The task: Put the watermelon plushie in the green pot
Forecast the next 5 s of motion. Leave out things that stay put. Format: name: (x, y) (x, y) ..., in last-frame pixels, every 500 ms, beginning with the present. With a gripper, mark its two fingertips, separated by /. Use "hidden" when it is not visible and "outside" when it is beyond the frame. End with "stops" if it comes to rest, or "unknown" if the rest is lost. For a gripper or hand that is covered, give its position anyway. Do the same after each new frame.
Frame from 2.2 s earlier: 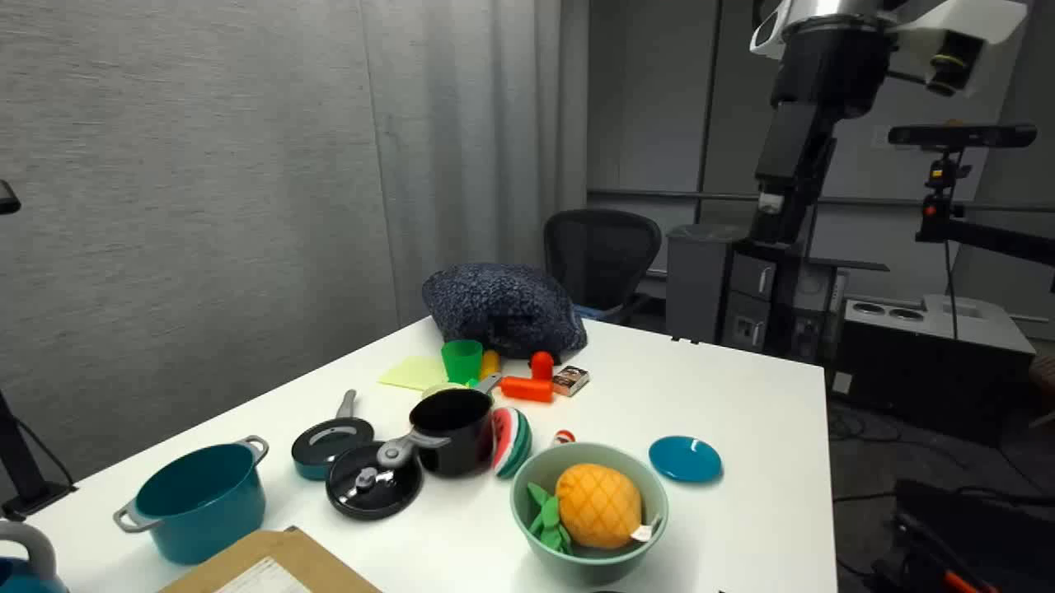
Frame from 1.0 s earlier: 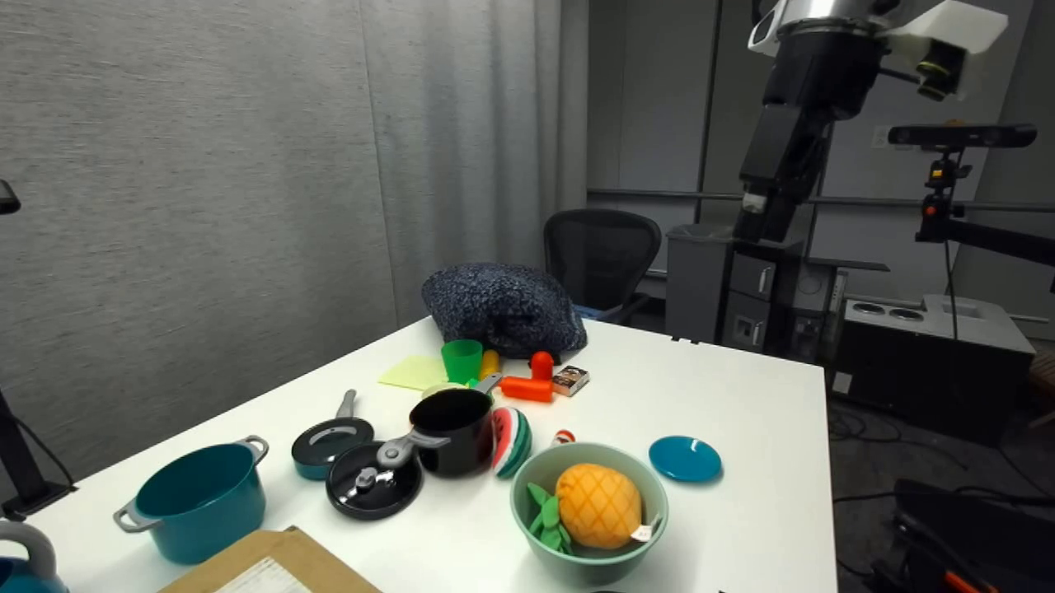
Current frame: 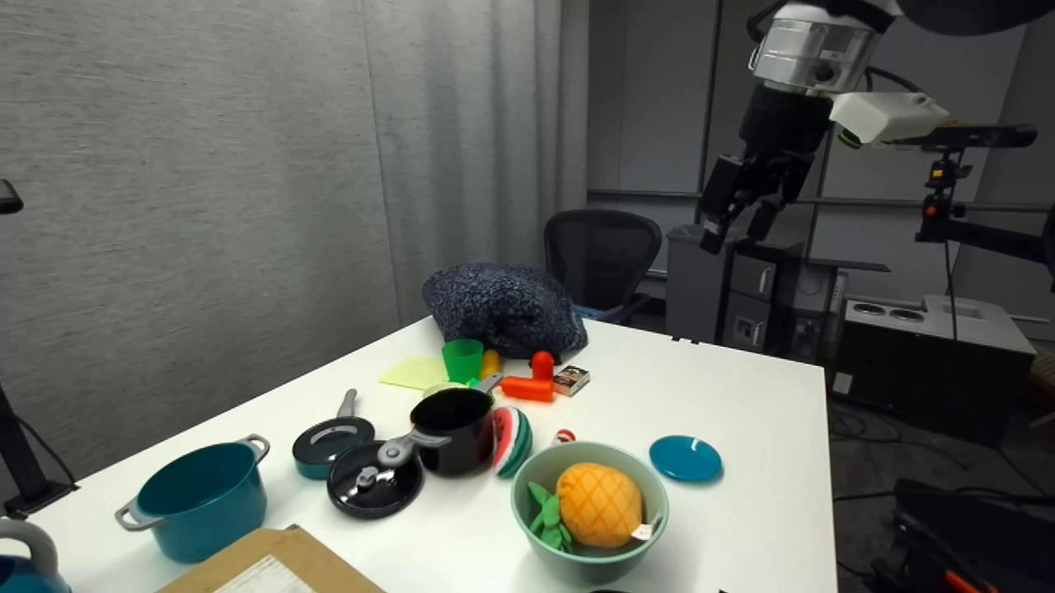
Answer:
gripper: (753, 236)/(710, 249) (753, 232)/(709, 245) (745, 237)/(709, 251) (742, 237)/(716, 255) (742, 237)/(716, 255) (742, 237)/(716, 255) (742, 237)/(716, 255) (742, 237)/(716, 255) (730, 248)/(695, 262) (672, 284)/(635, 300) (658, 288)/(621, 304)

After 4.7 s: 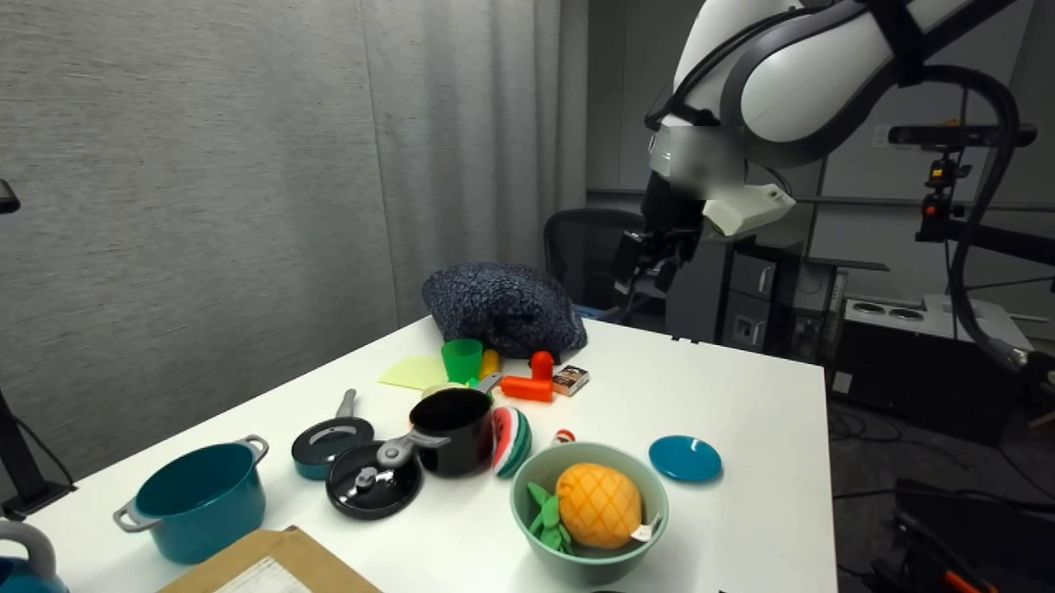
watermelon slice plushie: (508, 441) (508, 441) (508, 441) (508, 441) (508, 441) (508, 441) (508, 441) (511, 441) (513, 439) (515, 435) (520, 422)
gripper: (660, 290)/(622, 306) (658, 288)/(620, 304) (651, 294)/(613, 309) (599, 331)/(553, 336) (572, 377)/(524, 378) (556, 411)/(508, 415) (538, 422)/(490, 427) (549, 416)/(504, 427) (559, 411)/(515, 423) (546, 419)/(508, 427) (530, 417)/(519, 419)

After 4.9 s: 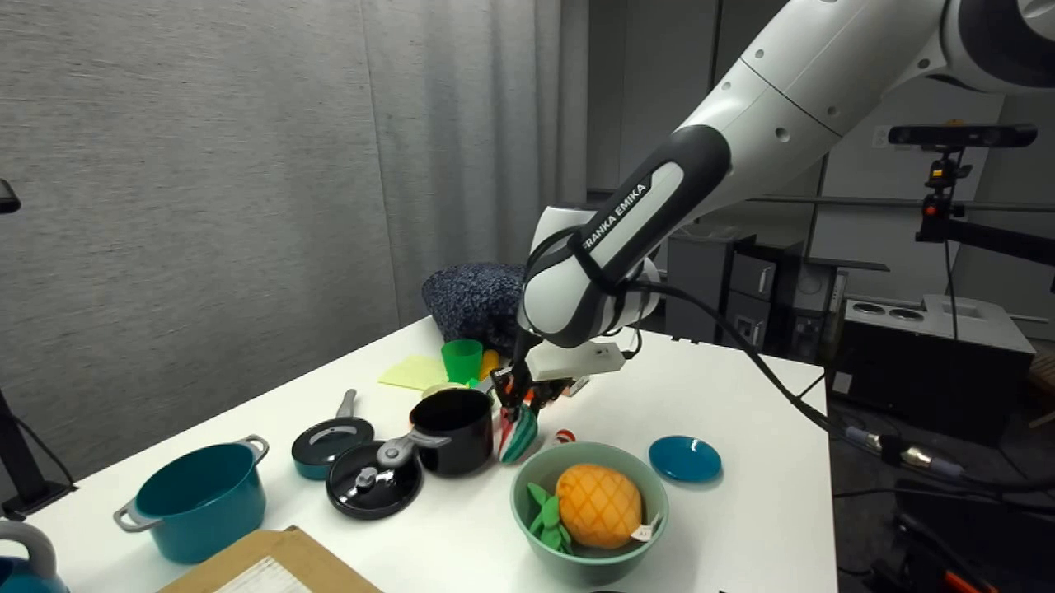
watermelon slice plushie: (516, 433) (530, 391) (544, 349) (517, 376) (564, 456) (567, 457) stops
gripper: (532, 420)/(513, 423) (540, 402)/(536, 403) (551, 341)/(548, 342) (517, 362)/(515, 364) (552, 441)/(552, 444) (564, 452)/(567, 461) (571, 433)/(580, 466) (575, 385)/(560, 417) (569, 369)/(538, 394) (566, 369)/(531, 392) (562, 341)/(531, 366)

